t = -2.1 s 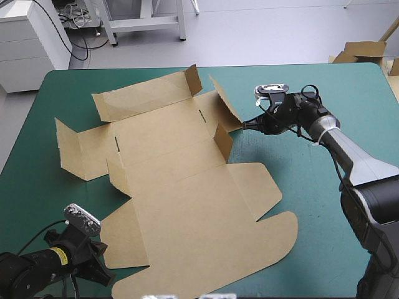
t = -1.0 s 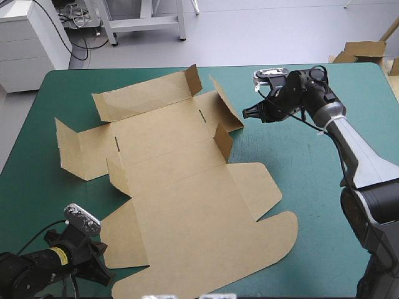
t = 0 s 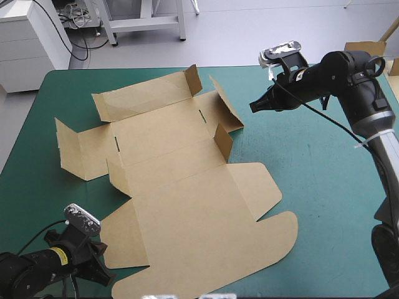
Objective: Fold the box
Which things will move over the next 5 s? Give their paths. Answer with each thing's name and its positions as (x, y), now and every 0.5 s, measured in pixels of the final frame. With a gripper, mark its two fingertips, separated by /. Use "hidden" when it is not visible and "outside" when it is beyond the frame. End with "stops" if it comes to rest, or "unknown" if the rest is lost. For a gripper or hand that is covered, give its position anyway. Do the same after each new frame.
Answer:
brown cardboard box: (181, 186) (181, 186) (181, 186) (181, 186) (181, 186) (181, 186) (181, 186) (181, 186) (182, 186) (185, 188) (195, 189)
right gripper: (250, 105)/(252, 111) (250, 105)/(253, 111) (252, 103)/(257, 109) (252, 103)/(266, 112) (249, 104)/(264, 113) (239, 112)/(253, 118) (221, 127)/(233, 132) (212, 139)/(223, 143) (215, 143)/(223, 146) (219, 144)/(223, 145) (218, 140)/(220, 140)

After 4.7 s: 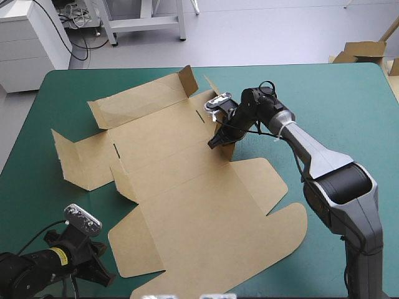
brown cardboard box: (186, 188) (200, 190) (204, 196) (195, 209) (193, 212) stops
left gripper: (104, 245)/(106, 248) (102, 245)/(105, 248) (103, 245)/(105, 248) (104, 245)/(106, 248) (104, 245)/(106, 248) (104, 245)/(106, 248) (104, 245)/(106, 248) (104, 245)/(106, 248) (104, 245)/(106, 248) (103, 245)/(106, 248) (102, 232)/(105, 235)
right gripper: (220, 144)/(223, 145) (216, 138)/(219, 137) (209, 137)/(211, 135) (196, 149)/(197, 146) (193, 152)/(194, 148) (192, 155)/(193, 146) (199, 151)/(201, 137) (242, 132)/(249, 122) (279, 166)/(284, 160) (308, 211)/(307, 206) (308, 211)/(307, 205)

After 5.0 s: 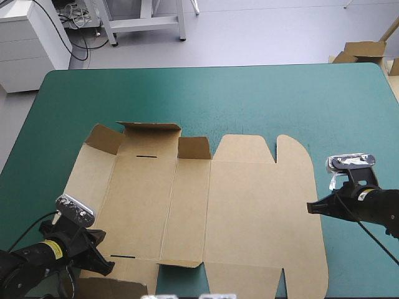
brown cardboard box: (193, 213) (193, 213) (193, 213) (193, 213) (193, 213) (193, 213) (193, 213) (193, 213) (191, 210) (189, 207) (201, 204)
left gripper: (102, 232)/(105, 235) (112, 184)/(113, 188) (89, 150)/(89, 154) (34, 149)/(35, 154) (18, 161)/(19, 166) (37, 172)/(33, 176) (71, 200)/(62, 203) (93, 214)/(83, 216) (93, 204)/(86, 207) (93, 193)/(89, 197) (111, 167)/(109, 171)

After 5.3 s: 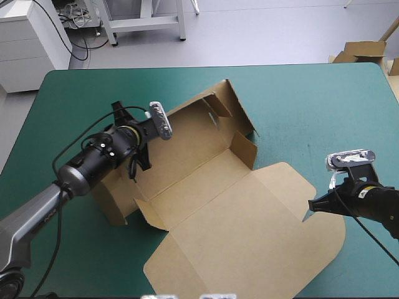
brown cardboard box: (223, 202) (233, 202) (243, 203) (253, 204) (253, 203) (253, 203) (253, 203) (253, 203) (253, 204) (252, 206) (249, 208)
left gripper: (143, 133)/(144, 136) (166, 134)/(167, 137) (189, 135)/(189, 139) (212, 136)/(212, 141) stops
right gripper: (310, 209)/(309, 202) (312, 212)/(310, 205) (314, 215)/(312, 208) (315, 218)/(314, 211) (315, 216)/(317, 205) (313, 206)/(321, 190) (312, 162)/(320, 149) (305, 101)/(317, 99) (296, 97)/(311, 105) (299, 111)/(314, 121) (301, 130)/(317, 140)

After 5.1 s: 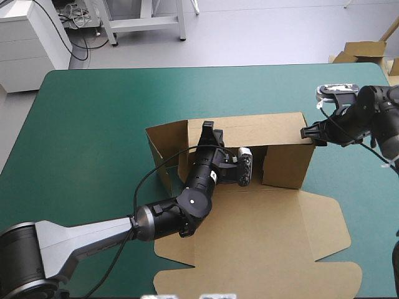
left gripper: (211, 136)/(211, 141) (209, 136)/(209, 141) (209, 136)/(209, 141) (210, 136)/(210, 141) (210, 136)/(210, 141) (210, 136)/(210, 141) (210, 136)/(210, 141) (209, 136)/(209, 140) (208, 136)/(208, 140) (215, 131)/(220, 136) (219, 127)/(230, 131)
right gripper: (302, 134)/(318, 144) (299, 157)/(316, 165) (301, 162)/(318, 169) (301, 171)/(319, 177) (295, 172)/(312, 178) (289, 173)/(304, 179) (287, 175)/(299, 174) (288, 173)/(296, 159) (289, 172)/(296, 159) stops

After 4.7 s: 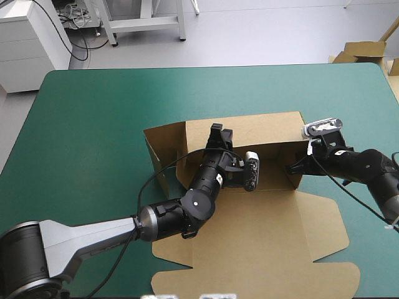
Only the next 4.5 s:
brown cardboard box: (246, 208) (246, 208) (247, 205) (232, 201) (242, 202) (249, 197) (250, 197) (252, 198) (254, 200) (256, 201)
left gripper: (219, 128)/(226, 133) (220, 128)/(234, 131) (227, 138)/(254, 142) (149, 82)/(197, 86) (133, 109)/(139, 113) (107, 121)/(107, 126) (83, 121)/(83, 125) stops
right gripper: (287, 170)/(296, 158) (288, 168)/(297, 157) (290, 162)/(300, 154) (289, 153)/(299, 158) (281, 129)/(291, 140) (276, 118)/(284, 129) (279, 95)/(287, 105) (277, 101)/(286, 111) (273, 111)/(284, 123) (270, 121)/(283, 134)

